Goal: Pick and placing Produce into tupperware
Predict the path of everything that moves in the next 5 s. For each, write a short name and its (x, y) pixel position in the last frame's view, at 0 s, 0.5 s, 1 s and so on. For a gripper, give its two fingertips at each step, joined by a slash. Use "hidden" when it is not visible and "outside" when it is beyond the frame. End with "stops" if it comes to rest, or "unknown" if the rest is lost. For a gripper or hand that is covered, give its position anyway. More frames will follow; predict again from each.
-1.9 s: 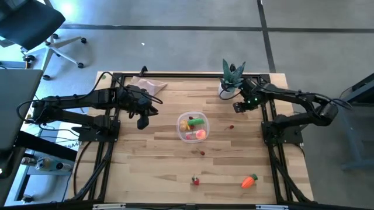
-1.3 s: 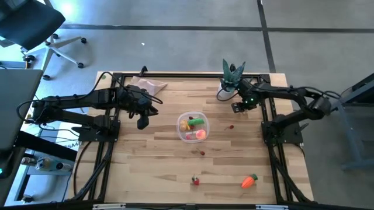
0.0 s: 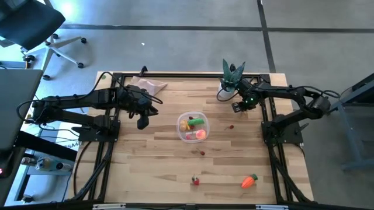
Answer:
small yellow-orange toy vegetable: hidden hidden hidden hidden (242, 96) hidden hidden hidden hidden (200, 127) (200, 127)
robot's right gripper: (241, 111)/(243, 111) (241, 111)/(243, 111) (241, 104)/(242, 104) (243, 96)/(244, 96) (222, 88)/(223, 87) (204, 119)/(204, 118) (195, 129)/(195, 128) (195, 128)/(195, 126) (195, 128)/(195, 125) (206, 116)/(207, 113) (233, 119)/(234, 116)

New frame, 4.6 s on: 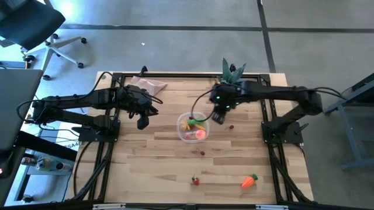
robot's right gripper: (215, 113)/(216, 110) (233, 125)/(234, 122) (234, 129)/(234, 126) (231, 127)/(231, 124) (231, 129)/(231, 126) (230, 130)/(230, 127) (230, 130)/(229, 127) (229, 130)/(229, 128) (217, 122)/(217, 120) (201, 110)/(201, 108) (197, 131)/(197, 129)

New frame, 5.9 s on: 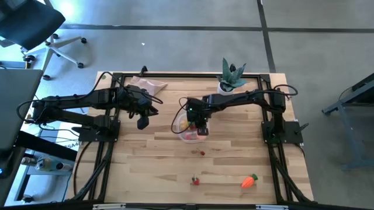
robot's right gripper: (196, 129)/(195, 126) (195, 128)/(195, 124) (211, 122)/(212, 118) (222, 148)/(223, 145) (208, 153)/(208, 150) (203, 159)/(204, 154) (202, 157)/(204, 152) (204, 153)/(205, 149) stops

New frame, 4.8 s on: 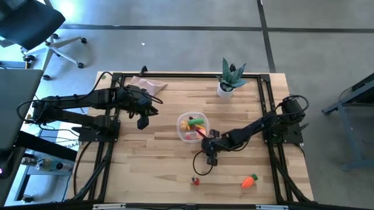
dark red cherry: hidden hidden hidden (189, 124) (197, 126) stops
robot's right gripper: (203, 153)/(204, 149) (203, 153)/(204, 150) (196, 145)/(196, 142) (191, 126)/(191, 122) (198, 129)/(198, 126) (200, 126)/(200, 123) (200, 127)/(201, 124) (200, 127)/(200, 124) (199, 127)/(200, 124) (193, 123)/(193, 120) (205, 129)/(205, 125)

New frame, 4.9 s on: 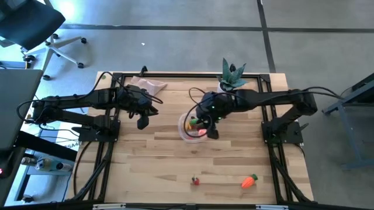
robot's right gripper: (198, 128)/(197, 124) (238, 140)/(239, 135) (259, 155)/(261, 151) (271, 181)/(268, 177) (256, 179)/(253, 175) (253, 182)/(249, 177) (252, 184)/(247, 176) stops

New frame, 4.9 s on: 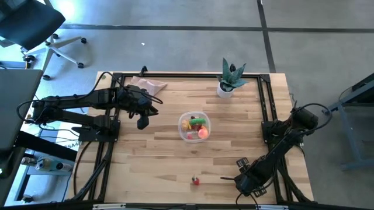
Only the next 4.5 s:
orange toy carrot: hidden hidden hidden hidden hidden (193, 112) (187, 120) (189, 126) stops
robot's right gripper: (250, 185)/(246, 178) (250, 185)/(246, 178) (249, 184)/(246, 178) (247, 182)/(244, 175) (217, 162)/(215, 154) (189, 114)/(190, 107) (187, 128)/(188, 122) (190, 132)/(191, 126) stops

